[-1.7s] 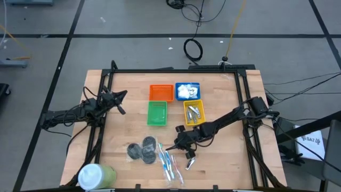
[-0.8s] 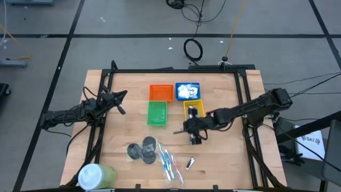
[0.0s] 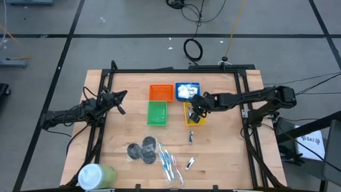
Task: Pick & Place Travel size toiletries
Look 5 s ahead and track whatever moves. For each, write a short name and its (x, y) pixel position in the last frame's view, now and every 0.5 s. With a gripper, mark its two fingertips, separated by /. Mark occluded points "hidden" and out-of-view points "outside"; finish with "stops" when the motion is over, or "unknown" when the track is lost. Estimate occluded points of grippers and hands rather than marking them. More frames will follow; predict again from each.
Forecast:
silver nail clipper: (191, 138) (191, 138) (191, 138) (191, 138) (191, 138) (191, 138) (191, 137) (195, 137) (198, 137) stops
robot's right gripper: (192, 108)/(193, 107) (193, 109)/(194, 107) (191, 111)/(194, 106) (190, 115)/(193, 111) (189, 115)/(191, 110) (187, 146)/(185, 140) (186, 144)/(185, 138) (197, 148)/(196, 142) (200, 143)/(201, 137) (202, 140)/(203, 134) (203, 138)/(203, 137)

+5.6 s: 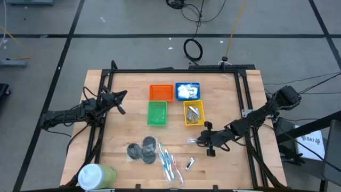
silver nail clipper: (193, 140) (192, 120) (193, 110) stops
silver nail clipper: (190, 163) (190, 163) (190, 163) (190, 163) (190, 163) (190, 163) (190, 163) (190, 163) (189, 163) (189, 156) (191, 128)
robot's right gripper: (196, 142)/(196, 140) (192, 124)/(193, 122) (195, 112)/(197, 110) (192, 114)/(195, 110) (190, 135)/(188, 129) (191, 166)/(187, 158) (191, 167)/(188, 160) (191, 163)/(190, 160) (189, 163)/(189, 161) (191, 160)/(191, 158) (188, 128)/(188, 127)

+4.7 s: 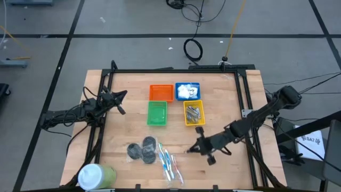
silver nail clipper: (190, 151) (192, 112) stops
robot's right gripper: (191, 152)/(190, 150) (191, 115)/(192, 113) (197, 110)/(199, 108) (188, 119)/(190, 114) (185, 141)/(184, 136) (185, 153)/(183, 148) (185, 153)/(183, 148) (196, 168)/(191, 163) (186, 154)/(183, 149) (201, 124)/(201, 119) (213, 113)/(214, 108)

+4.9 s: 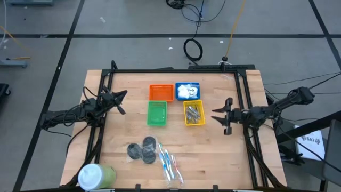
robot's left gripper: (127, 90)/(127, 90) (127, 90)/(127, 90) (127, 90)/(127, 90) (127, 90)/(127, 90) (127, 91)/(127, 91) (129, 94)/(129, 94) (135, 104)/(135, 104) (134, 111)/(134, 112) (150, 126)/(150, 134) (158, 141)/(159, 148) (153, 134)/(156, 140)
robot's right gripper: (212, 115)/(212, 110) (216, 102)/(217, 98) (212, 111)/(212, 106) stops

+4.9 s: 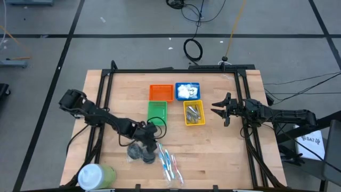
wrapped round black soap: (149, 144) (150, 145) (150, 145) (151, 145) (155, 141) (163, 119) (164, 93) (161, 85) (161, 88) (161, 92) (161, 93)
robot's left gripper: (155, 136)/(158, 142) (152, 132)/(156, 138) (154, 135)/(157, 141) (155, 137)/(156, 138) (160, 134)/(160, 134) (166, 111)/(166, 111) (158, 77)/(158, 77) (161, 78)/(161, 78) (161, 78)/(163, 79) (162, 79)/(168, 84) (156, 113)/(157, 121)

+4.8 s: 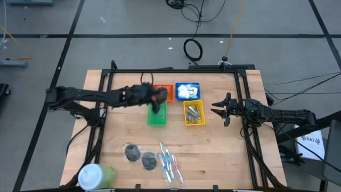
wrapped round black soap: (132, 153) (132, 153) (132, 153) (133, 153) (133, 153) (133, 153) (133, 152) (135, 147) (137, 143) stops
robot's left gripper: (162, 91)/(166, 98) (144, 134)/(146, 141) (128, 155)/(132, 159) (117, 158)/(121, 161) (124, 153)/(129, 156) (134, 147)/(139, 154) (123, 159)/(128, 164) (124, 156)/(130, 162) (130, 147)/(133, 150) (132, 148)/(132, 148) (135, 145)/(135, 145)

